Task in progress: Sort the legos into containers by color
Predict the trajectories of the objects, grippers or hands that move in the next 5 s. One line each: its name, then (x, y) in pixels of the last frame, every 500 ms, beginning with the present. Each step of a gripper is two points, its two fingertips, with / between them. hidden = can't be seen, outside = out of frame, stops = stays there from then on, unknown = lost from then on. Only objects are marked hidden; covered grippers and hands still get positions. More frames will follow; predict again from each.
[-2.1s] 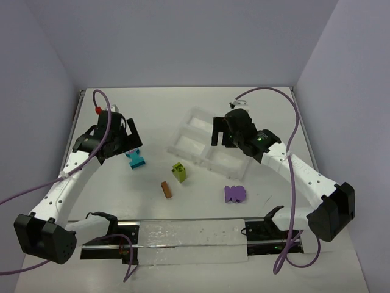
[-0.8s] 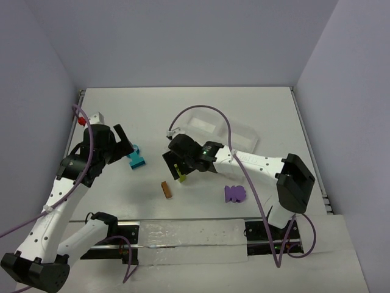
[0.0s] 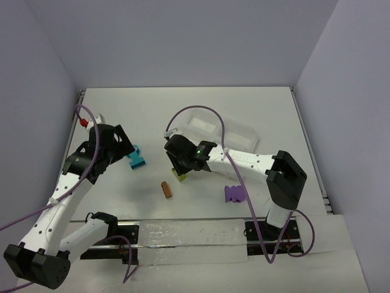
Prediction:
thin lime green lego: hidden hidden (188, 134) (186, 132) (185, 130) (183, 129) (179, 129) (176, 130) (175, 128) stops
small lime green lego brick: (178, 170) (176, 168) (185, 140) (182, 138) (180, 136) (177, 135) (173, 135) (170, 137) (169, 135) stops
small lime green lego brick: (179, 173) (177, 171) (182, 143) (178, 140) (175, 139) (172, 137) (168, 138) (165, 140) (163, 138) stops
rounded lime green lego: (179, 175) (177, 173) (179, 144) (174, 142) (169, 141) (166, 139) (162, 140) (159, 142) (158, 141) stops
long lime green lego: (178, 175) (176, 173) (176, 144) (170, 142) (166, 140) (162, 138) (158, 139) (155, 142) (153, 142) hidden hidden
robot's left gripper: (110, 156)/(130, 145) (116, 156)/(135, 146) (139, 147)/(156, 140) (159, 145)/(168, 143) (157, 147)/(160, 142) (161, 146)/(159, 141) (165, 141)/(161, 136) (168, 137)/(165, 133) (171, 137)/(167, 131) (173, 136)/(170, 132) (174, 135)/(172, 132)
robot's right gripper: (178, 170)/(185, 166) (177, 168)/(183, 164) (189, 138)/(195, 138) (188, 134)/(193, 135) (186, 131)/(190, 133) (184, 130)/(187, 132) (180, 129)/(183, 132) (177, 132)/(179, 134) (176, 129)/(179, 132) stops

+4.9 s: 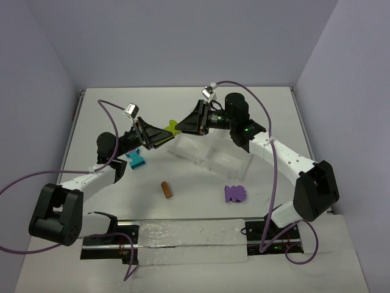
thin lime green lego: (174, 126) (187, 128) (209, 118) (211, 120) (207, 119) (205, 119) (208, 129) hidden hidden hidden hidden
robot's left gripper: (173, 135)/(172, 132) (173, 135)/(172, 133) (169, 135)/(169, 133) (168, 139)/(169, 137) (167, 141)/(168, 139) (167, 143)/(168, 141) (166, 138)/(168, 136) (172, 140)/(173, 139) (173, 139)/(174, 137) (173, 142)/(173, 141) (172, 144)/(173, 143)
robot's right gripper: (175, 127)/(178, 130) (186, 129)/(188, 132) (206, 118)/(212, 121) (210, 121)/(216, 124) (205, 119)/(212, 121) (201, 118)/(207, 120) (195, 112)/(211, 116) (196, 128)/(209, 125) (191, 146)/(198, 127) (177, 145)/(179, 124) (172, 148)/(172, 134)

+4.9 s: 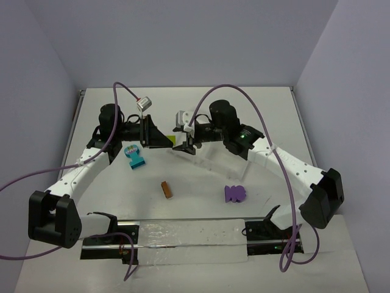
small lime green lego brick: (171, 140) (171, 140) (174, 143) (176, 143) (192, 128) hidden hidden (199, 123) (207, 123) hidden (207, 123)
small lime green lego brick: hidden hidden (168, 143) (169, 141) (163, 135) (160, 131) (159, 131) (161, 131) (165, 133) (171, 139) (172, 140)
rounded lime green lego: hidden hidden (161, 142) (163, 139) (157, 134) (154, 131) (153, 131) (156, 131) (159, 132) (166, 137) (167, 137)
long lime green lego: hidden hidden (157, 140) (158, 137) (152, 132) (148, 129) (148, 129) (151, 129) (153, 130) (160, 134) (162, 135)
robot's left gripper: (172, 144)/(173, 143) (172, 145)/(173, 143) (172, 145)/(173, 142) (171, 145)/(172, 143) (164, 139)/(165, 137) (162, 134)/(164, 132) (161, 135)/(163, 133) (163, 135)/(165, 133) (167, 137)/(169, 136) (173, 143)/(174, 142) (175, 144)/(175, 143)
robot's right gripper: (172, 148)/(172, 132) (171, 146)/(171, 137) (173, 149)/(174, 140) (174, 148)/(174, 139) (191, 139)/(194, 131) (197, 104)/(204, 103) (204, 116)/(211, 117) (197, 108)/(213, 109) (191, 130)/(202, 115) (177, 147)/(181, 127) (173, 151)/(176, 132)

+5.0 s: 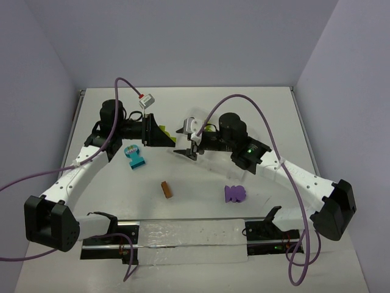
small lime green lego brick: (172, 140) (172, 140) (173, 139) (174, 140) (177, 139) (187, 134) (189, 127) (193, 122) (197, 125) hidden hidden
rounded lime green lego: (167, 137) (167, 137) (168, 136) (169, 136) (168, 135) (161, 132) (161, 132) (161, 131) stops
long lime green lego: (161, 136) (162, 135) (162, 134) (163, 134) (162, 133) (157, 131) (156, 130) (156, 130) (158, 128) stops
robot's left gripper: (175, 144)/(175, 143) (175, 144)/(176, 144) (175, 144)/(177, 142) (172, 144)/(174, 143) (170, 141)/(171, 141) (163, 138)/(164, 137) (163, 137)/(164, 136) (163, 137)/(164, 136) (165, 135)/(166, 133) (168, 136)/(168, 134) (167, 135)/(167, 137)
robot's right gripper: (173, 151)/(176, 132) (172, 149)/(174, 133) (171, 146)/(173, 137) (173, 146)/(175, 136) (173, 146)/(175, 136) (191, 131)/(196, 125) (204, 116)/(211, 117) (197, 116)/(215, 118) (185, 136)/(198, 120) (171, 143)/(180, 122) (171, 131)/(179, 123)

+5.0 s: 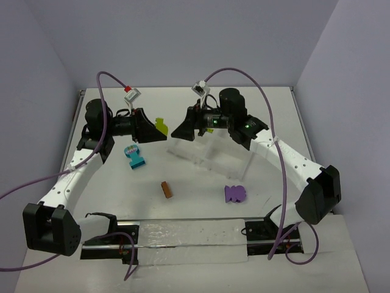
rounded lime green lego: (165, 131) (166, 130) (168, 130) (169, 130) (170, 131) (175, 131) (180, 132) (190, 129) (207, 121) (208, 116) (211, 124)
long lime green lego: (159, 128) (161, 128) (163, 128) (164, 129) (164, 129) (163, 130) (163, 130) (162, 129) (162, 126) (167, 119) (183, 110)
robot's left gripper: (167, 135)/(167, 136) (169, 134)/(169, 136) (170, 135)/(170, 137) (171, 135)/(170, 137) (171, 132)/(170, 137) (166, 132)/(166, 133) (165, 133)/(165, 134) (162, 129)/(162, 130) (161, 127)/(162, 127) (165, 121)/(167, 120) (181, 115)/(184, 112)
robot's right gripper: (172, 134)/(180, 126) (171, 137)/(176, 130) (167, 133)/(170, 129) (167, 130)/(167, 128) (170, 130)/(171, 128) (172, 131)/(172, 129) (174, 133)/(175, 131) (191, 121)/(195, 120) (209, 112)/(216, 114) (206, 112)/(212, 113) (203, 113)/(215, 114)

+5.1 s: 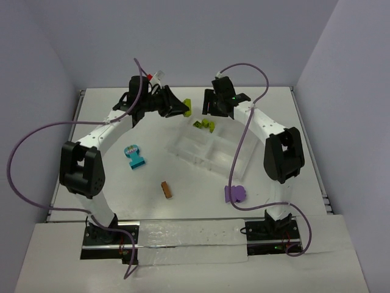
long lime green lego: (187, 108) (201, 107) (201, 124) hidden hidden hidden hidden hidden hidden hidden hidden
teal lego stack: (135, 157) (135, 157) (135, 157) (135, 157) (135, 157) (135, 157) (135, 157) (135, 157) (135, 156) (136, 156) (140, 146)
robot's left gripper: (185, 111)/(188, 109) (199, 110)/(202, 108) (194, 117)/(206, 110) (189, 114)/(204, 108) (152, 135)/(171, 129) (126, 169)/(144, 157) (119, 165)/(137, 155) (129, 158)/(142, 152) (130, 159)/(140, 154) (132, 156)/(138, 154) (139, 140)/(146, 138)
robot's right gripper: (204, 112)/(217, 113) (230, 112)/(245, 115) (238, 129)/(254, 132) (244, 140)/(259, 143) (223, 177)/(238, 176) (201, 182)/(216, 178) (201, 178)/(216, 174) (202, 178)/(217, 174) (201, 177)/(217, 173) (200, 176)/(215, 171) (202, 161)/(218, 159)

